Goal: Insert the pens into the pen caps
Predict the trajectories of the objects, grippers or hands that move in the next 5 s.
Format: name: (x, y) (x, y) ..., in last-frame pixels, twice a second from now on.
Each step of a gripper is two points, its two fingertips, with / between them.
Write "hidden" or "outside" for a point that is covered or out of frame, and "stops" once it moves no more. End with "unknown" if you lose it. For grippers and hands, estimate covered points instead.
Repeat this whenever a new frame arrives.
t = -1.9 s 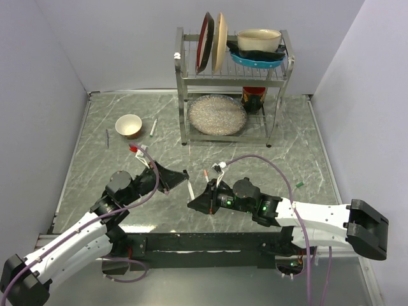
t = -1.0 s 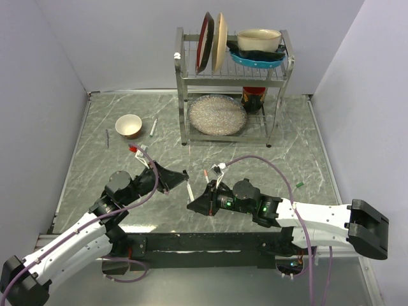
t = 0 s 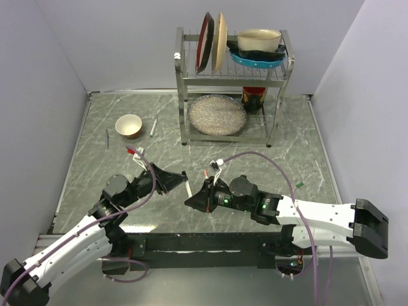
white marker with black tip: (188, 189) (187, 184) (185, 191) (184, 195) (183, 197) (180, 196) (179, 200) (181, 194) (184, 189) (186, 185) (185, 184)
black pen cap: (184, 175) (184, 171) (181, 178) (180, 182) (178, 185) (174, 183) (172, 187) (175, 181) (179, 175) (181, 171) (182, 171)
robot's left gripper: (186, 177)/(187, 177) (184, 180)/(187, 182) (178, 172)/(185, 177) (181, 173)/(183, 174) (183, 179)/(183, 179) (179, 175)/(179, 175) (176, 180)/(176, 180) (180, 175)/(180, 175) (184, 170)/(184, 170) (188, 166)/(189, 166) (185, 161)/(185, 161)
robot's right gripper: (185, 201)/(187, 200) (184, 197)/(186, 196) (182, 203)/(183, 202) (182, 208)/(183, 206) (182, 209)/(183, 208) (177, 207)/(178, 206) (177, 211)/(178, 210) (179, 206)/(180, 205) (182, 199)/(183, 197) (182, 194)/(183, 193) (180, 189)/(181, 189)

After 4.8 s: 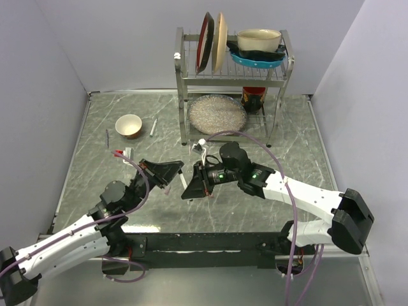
white marker with black tip: (184, 184) (187, 186) (188, 188) (194, 187) (201, 187) (205, 186) stops
black pen cap: (180, 170) (185, 171) (188, 173) (192, 174) (197, 174) (200, 174) stops
robot's left gripper: (184, 165)/(184, 165) (189, 157)/(190, 157) (190, 163)/(190, 163) (194, 170)/(195, 170) (195, 171)/(197, 170) (182, 164)/(195, 160) (130, 147)/(140, 137) (93, 140)/(101, 128) (97, 145)/(106, 137) (99, 144)/(107, 139) (102, 142)/(103, 142)
robot's right gripper: (182, 193)/(182, 192) (182, 167)/(185, 164) (206, 179)/(215, 172) (214, 180)/(228, 177) (217, 179)/(231, 176) (221, 178)/(234, 176) (222, 180)/(235, 179) (222, 182)/(233, 178) (225, 182)/(237, 177) stops

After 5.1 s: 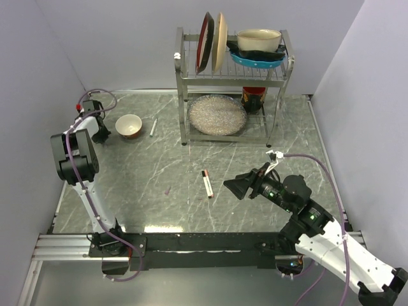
thin purple pen: (106, 137) (118, 158) (144, 166) (169, 173) (190, 178) (193, 171) (196, 170) (196, 167) (199, 164) (215, 164) (230, 164)
robot's left gripper: (103, 142)/(103, 142) (117, 161)/(117, 160) (165, 165)/(165, 165) (189, 175)/(189, 175) (190, 178)/(190, 179) (190, 176)/(192, 177) (192, 179)/(194, 181) (195, 182)/(195, 182) (195, 179)/(195, 179) (181, 167)/(192, 170) (161, 180)/(172, 180)
robot's right gripper: (224, 181)/(235, 176) (221, 180)/(232, 176) (213, 173)/(224, 173) (196, 165)/(205, 167) (187, 166)/(192, 167) (190, 166)/(190, 166) (192, 165)/(193, 165) (191, 163)/(194, 163) (189, 168)/(191, 168) (200, 165)/(201, 165) (225, 162)/(226, 162)

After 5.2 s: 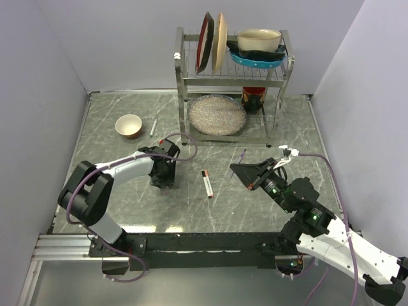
thin purple pen: (238, 164) (238, 166) (225, 179) (210, 191) (204, 192) (197, 193) (197, 192) (201, 189) (204, 185) (205, 181) (201, 182)
purple pen cap: (168, 190) (168, 190) (177, 183) (190, 176) (191, 177) (191, 178) (194, 177) (197, 175) (200, 172) (202, 168) (197, 169)
robot's left gripper: (160, 186)/(170, 187) (164, 187)/(166, 187) (178, 184)/(179, 184) (192, 163)/(192, 163) (192, 166)/(192, 166) (192, 169)/(192, 169) (192, 173)/(192, 173) (196, 172)/(196, 172) (200, 169)/(200, 169) (202, 166)/(203, 166) (202, 158)/(203, 158)
robot's right gripper: (231, 164)/(232, 164) (232, 166)/(233, 166) (219, 181)/(220, 180) (198, 206)/(198, 205) (190, 200)/(191, 199) (190, 197)/(190, 196) (190, 193)/(190, 192) (196, 189)/(196, 188) (199, 183)/(200, 182) (201, 180)/(202, 179) (209, 174)/(211, 173)

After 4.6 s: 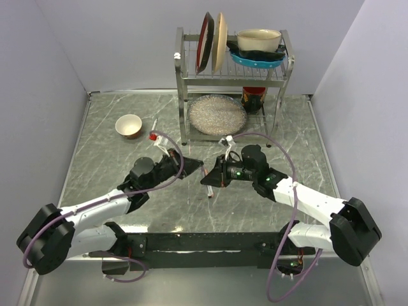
thin purple pen: (206, 180) (199, 182) (196, 188) (202, 191) (206, 191) stops
purple pen cap: (202, 167) (196, 169) (194, 177) (200, 181) (203, 181) stops
white marker with green tip: (154, 127) (154, 127) (154, 127) hidden (154, 127) (154, 127) (154, 127) (154, 128) (155, 141) (175, 175) (195, 188)
robot's left gripper: (203, 164)/(203, 164) (196, 159)/(196, 159) (193, 174)/(193, 174) (183, 178)/(196, 173) (143, 137)/(158, 128) (147, 117)/(160, 114) (149, 124)/(158, 122) (152, 130)/(156, 129) (155, 138)/(156, 138) (173, 182)/(173, 182) (194, 191)/(194, 191)
robot's right gripper: (201, 179)/(202, 178) (215, 174)/(220, 170) (225, 180)/(237, 178) (226, 182)/(238, 181) (228, 184)/(239, 182) (232, 183)/(242, 178) (233, 182)/(244, 179) (235, 181)/(246, 177) (237, 181)/(247, 177) (235, 181)/(246, 181) (221, 185)/(230, 187)

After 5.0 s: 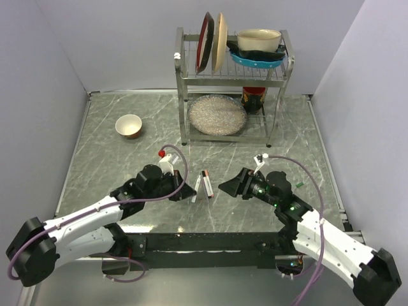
white marker with green tip: (196, 188) (199, 191) (199, 192) (199, 192) (199, 189) (196, 176) (181, 171) (173, 170) (170, 169) (168, 168) (165, 169)
green pen cap: (300, 185) (300, 185) (300, 185) (300, 185) (300, 185) hidden hidden (300, 185) (298, 183) (286, 180) (252, 173)
robot's left gripper: (195, 192)/(195, 192) (199, 194)/(199, 194) (196, 193)/(201, 196) (199, 194)/(203, 197) (203, 197)/(203, 197) (200, 182)/(200, 183) (186, 177)/(187, 177) (177, 174)/(177, 174) (174, 174)/(175, 174) (173, 172)/(173, 173) (168, 174)/(169, 174)
robot's right gripper: (219, 185)/(227, 186) (198, 185)/(206, 184) (197, 181)/(197, 181) (196, 181)/(196, 181) (196, 178)/(203, 175) (249, 152)/(264, 159) (288, 168)/(297, 182) (299, 174)/(304, 187) (301, 180)/(304, 186) (288, 177)/(289, 177) (244, 174)/(245, 174)

